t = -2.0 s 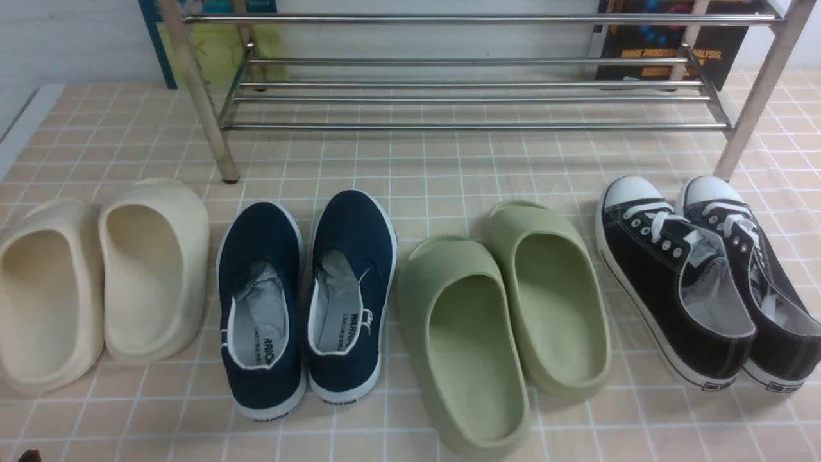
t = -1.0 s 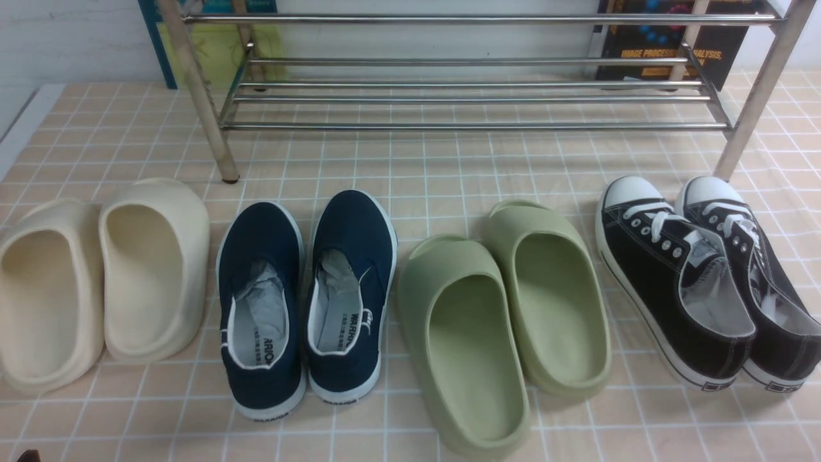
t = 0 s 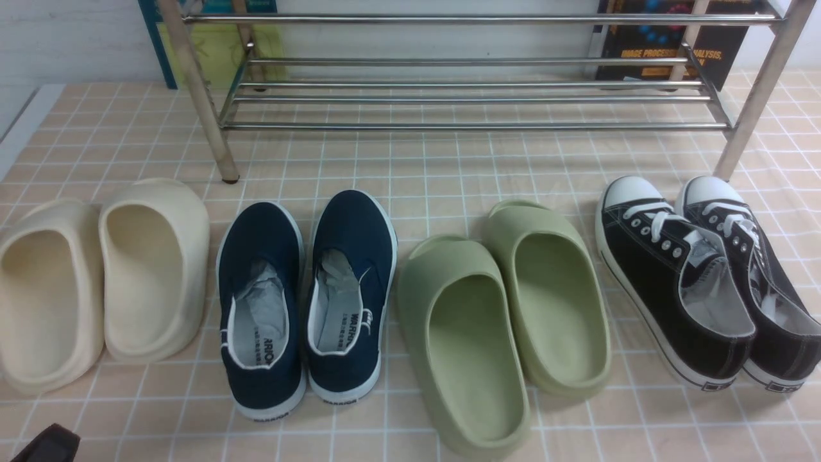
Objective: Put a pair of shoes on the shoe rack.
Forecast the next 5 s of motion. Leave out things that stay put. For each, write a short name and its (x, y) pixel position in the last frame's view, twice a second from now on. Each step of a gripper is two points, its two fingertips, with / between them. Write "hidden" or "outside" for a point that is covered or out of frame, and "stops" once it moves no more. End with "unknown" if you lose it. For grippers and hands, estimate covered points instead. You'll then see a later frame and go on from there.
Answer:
navy slip-on shoe: (262, 309) (262, 309) (262, 309) (260, 311) (259, 314) (257, 317) (293, 148) (319, 100) (323, 85) stops
robot's left gripper: (27, 452)/(46, 436) (34, 438)/(37, 416) outside (55, 364)/(85, 368) (201, 332)/(267, 337) (238, 349)/(243, 350) (261, 154)/(267, 154) (309, 98)/(313, 97) (318, 77)/(331, 75) (253, 24)/(297, 25) (215, 141)/(263, 144)

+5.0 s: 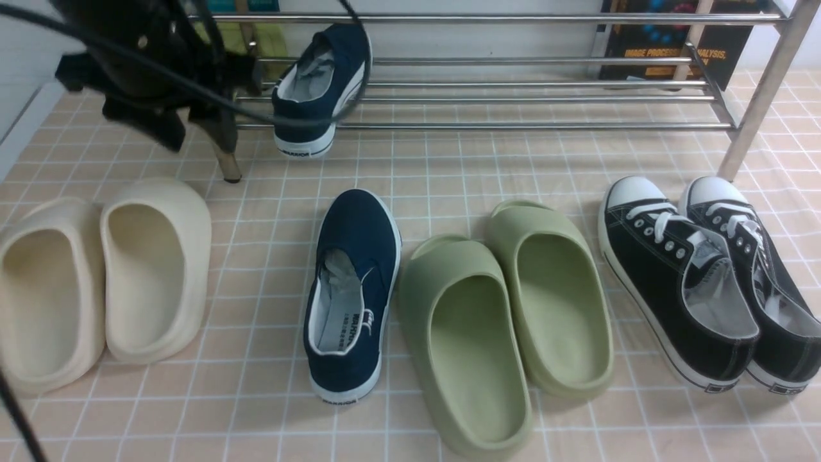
navy slip-on shoe: (350, 296) (350, 296) (350, 296) (352, 256) (357, 150) (389, 99) (383, 79) stops
robot's left gripper: (215, 141)/(263, 144) (325, 316)/(367, 328) (325, 323)/(360, 332) (341, 311)/(344, 312) (352, 156)/(355, 156) (397, 96)/(400, 95) (372, 76)/(402, 68) (327, 71)/(349, 72) (392, 137)/(392, 137) (381, 96)/(382, 96) outside

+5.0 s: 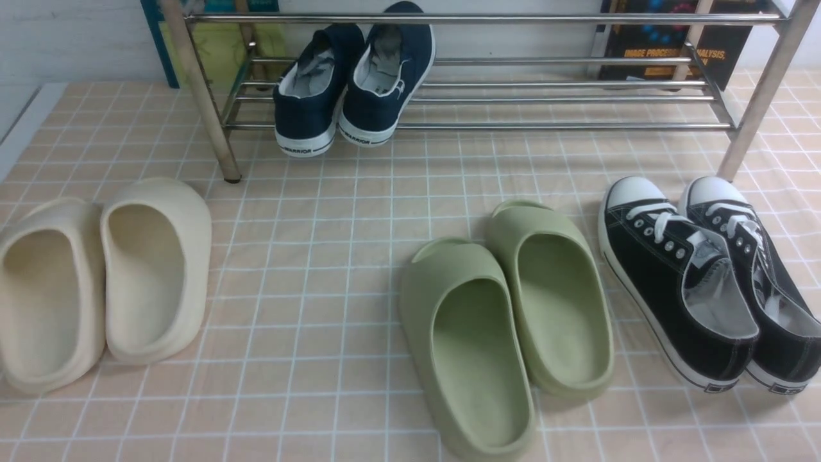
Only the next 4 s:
robot's left gripper: outside outside outside outside outside (4, 461)/(10, 461) stops

